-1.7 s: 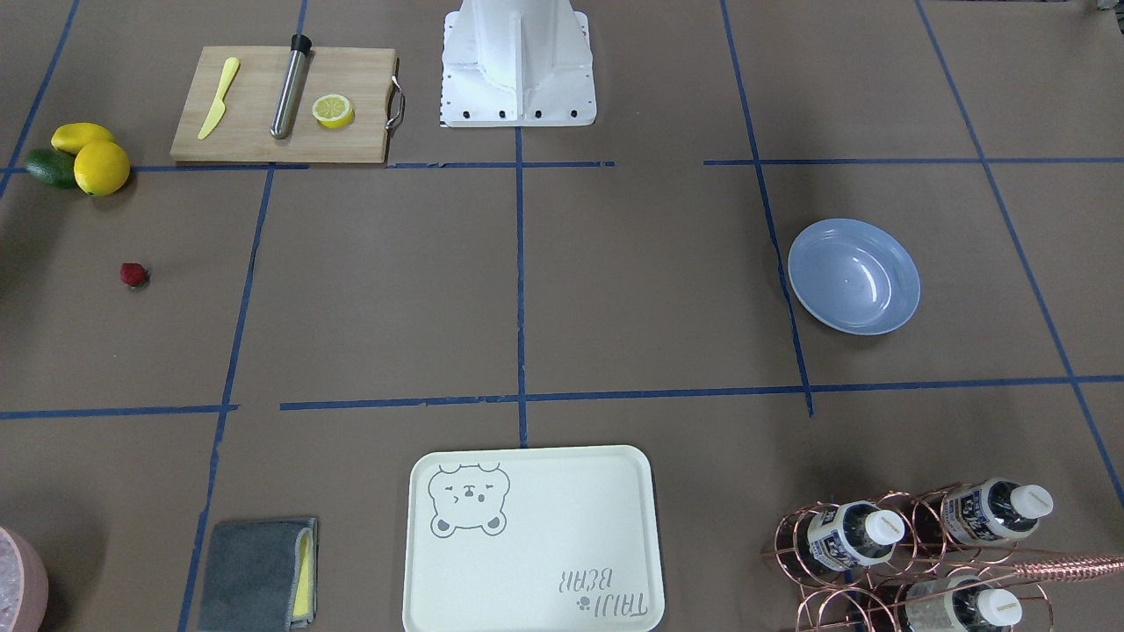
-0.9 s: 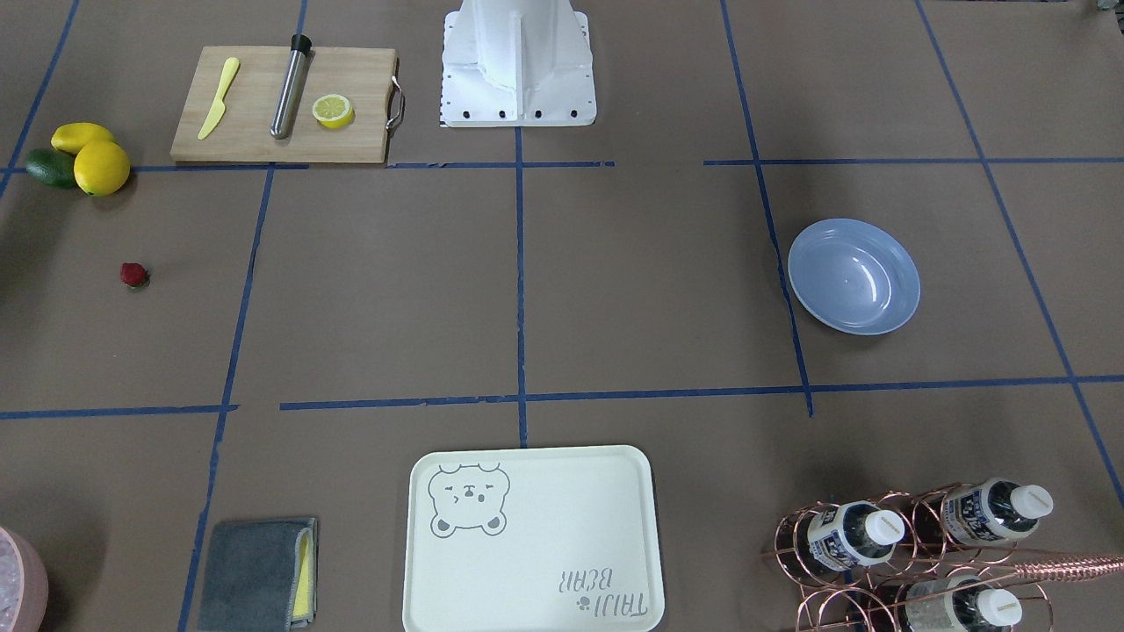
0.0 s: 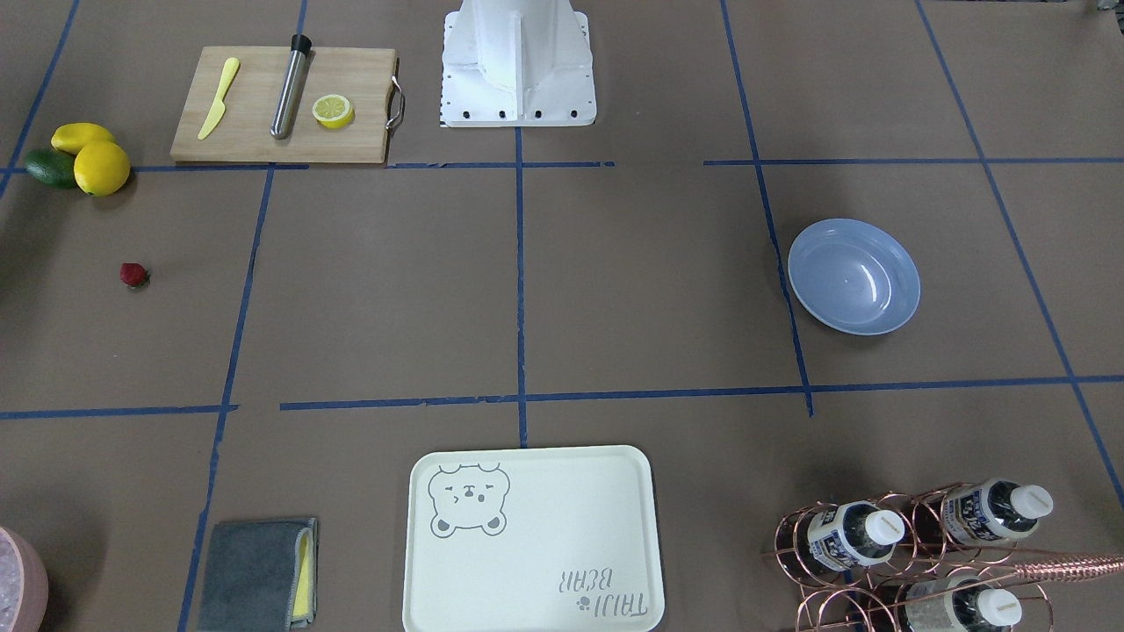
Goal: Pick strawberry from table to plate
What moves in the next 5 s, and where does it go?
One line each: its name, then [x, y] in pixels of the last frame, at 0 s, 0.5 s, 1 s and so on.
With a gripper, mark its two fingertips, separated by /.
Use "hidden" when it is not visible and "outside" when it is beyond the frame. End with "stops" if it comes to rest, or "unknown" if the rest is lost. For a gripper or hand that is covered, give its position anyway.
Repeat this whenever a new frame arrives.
blue plate: [854, 276] [854, 276] [854, 276] [854, 276] [854, 276] [826, 271] [784, 264] [729, 260] [648, 262] [567, 264] [520, 265]
robot's left gripper: outside outside [1089, 293]/[1022, 255] [995, 283]/[950, 266] [935, 282]/[904, 272] [913, 281]/[892, 274] [880, 273]/[877, 272] [787, 280]/[784, 280] [624, 279]/[621, 278] [584, 272]/[581, 271] [586, 274]/[582, 273]

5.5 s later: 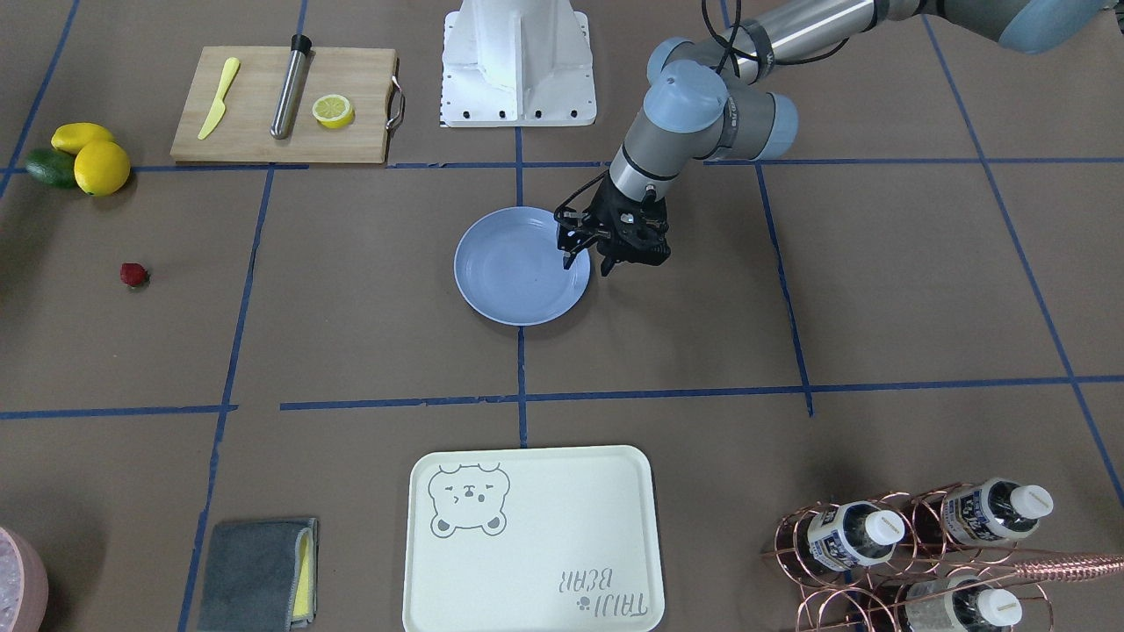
robot's left gripper: [610, 276]/[573, 268] [776, 318]/[708, 297] outside/[1036, 310] outside outside outside stops
robot's right gripper: outside outside outside outside outside [10, 244]/outside [127, 263]/[59, 270] [152, 269]/[87, 276] [158, 273]/[97, 280] [161, 273]/[107, 280] [152, 279]/[110, 283]

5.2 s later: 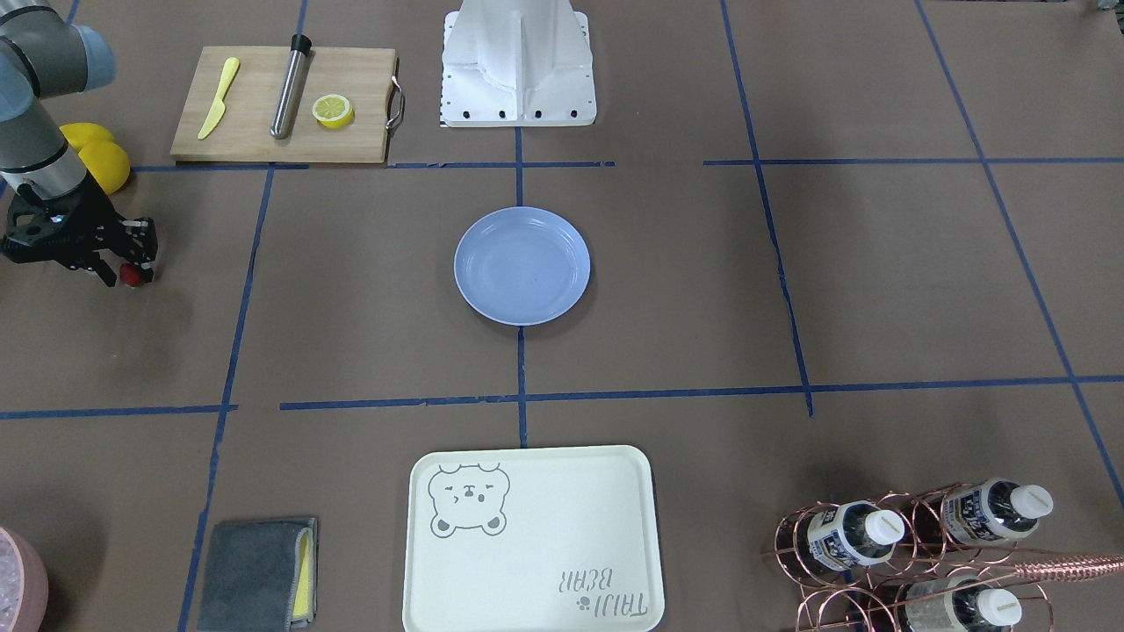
red strawberry: [133, 274] [177, 282] [244, 287] [379, 281] [515, 276] stops
robot's right gripper: [150, 280]/[112, 284] [152, 282]/[127, 285] [264, 301]/[241, 306] [458, 283]/[435, 285] [534, 290]/[513, 290] [529, 285]/[509, 285] [534, 285]/[498, 283] [426, 323]/[355, 328] [71, 329]/outside outside outside

